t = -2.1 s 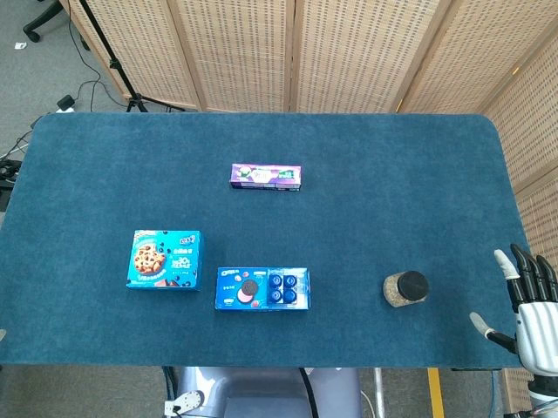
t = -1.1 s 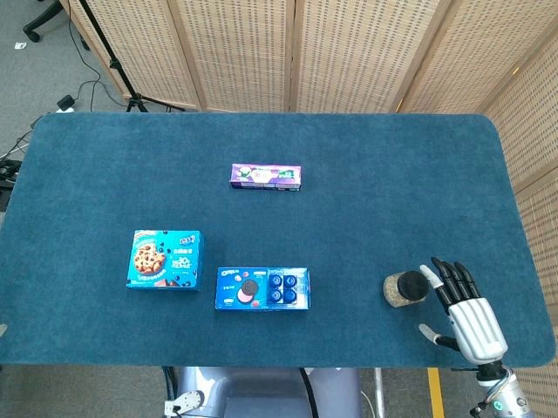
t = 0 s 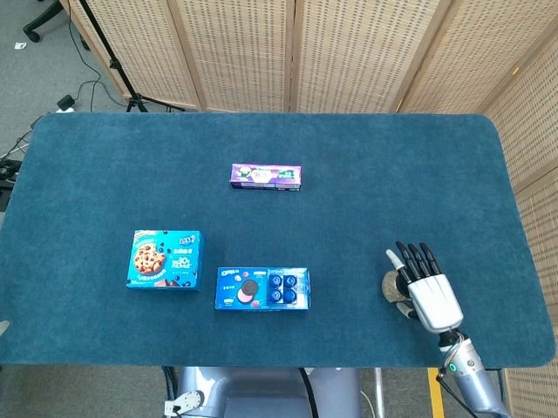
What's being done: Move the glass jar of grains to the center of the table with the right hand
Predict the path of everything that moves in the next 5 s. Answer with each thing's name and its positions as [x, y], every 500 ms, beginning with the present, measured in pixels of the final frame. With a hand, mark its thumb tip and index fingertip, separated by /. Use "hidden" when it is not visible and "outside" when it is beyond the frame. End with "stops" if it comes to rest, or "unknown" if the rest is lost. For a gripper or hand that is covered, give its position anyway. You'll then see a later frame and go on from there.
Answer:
glass jar of grains with black lid: [404, 286] [409, 271] [423, 256] [433, 246] [434, 245] [434, 245] [434, 245] [434, 245] [426, 242] [406, 236] [388, 234]
right robot hand: [398, 303]/[389, 252] [397, 286]/[388, 237] [408, 267]/[399, 220] [415, 257]/[406, 207] [419, 249]/[412, 199] [460, 235]/[451, 198] [491, 249]/[480, 219] [492, 258]/[480, 233] [468, 253]/[456, 230] [440, 251]/[425, 227] [419, 247]/[405, 225]

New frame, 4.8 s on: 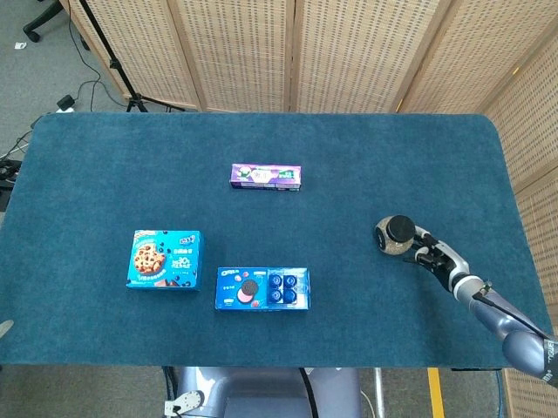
glass jar of grains with black lid: [395, 235] [377, 232] [354, 231] [332, 233] [311, 234] [292, 232] [275, 235] [267, 237] stops
right robot hand: [426, 249]/[412, 226] [408, 244]/[393, 222] [383, 244]/[369, 221] [360, 244]/[346, 222] [337, 244]/[325, 222] [318, 242]/[308, 221] [299, 245]/[290, 223] [294, 242]/[285, 220] [308, 232]/[298, 209] [345, 223]/[343, 185] [406, 249]/[417, 182]

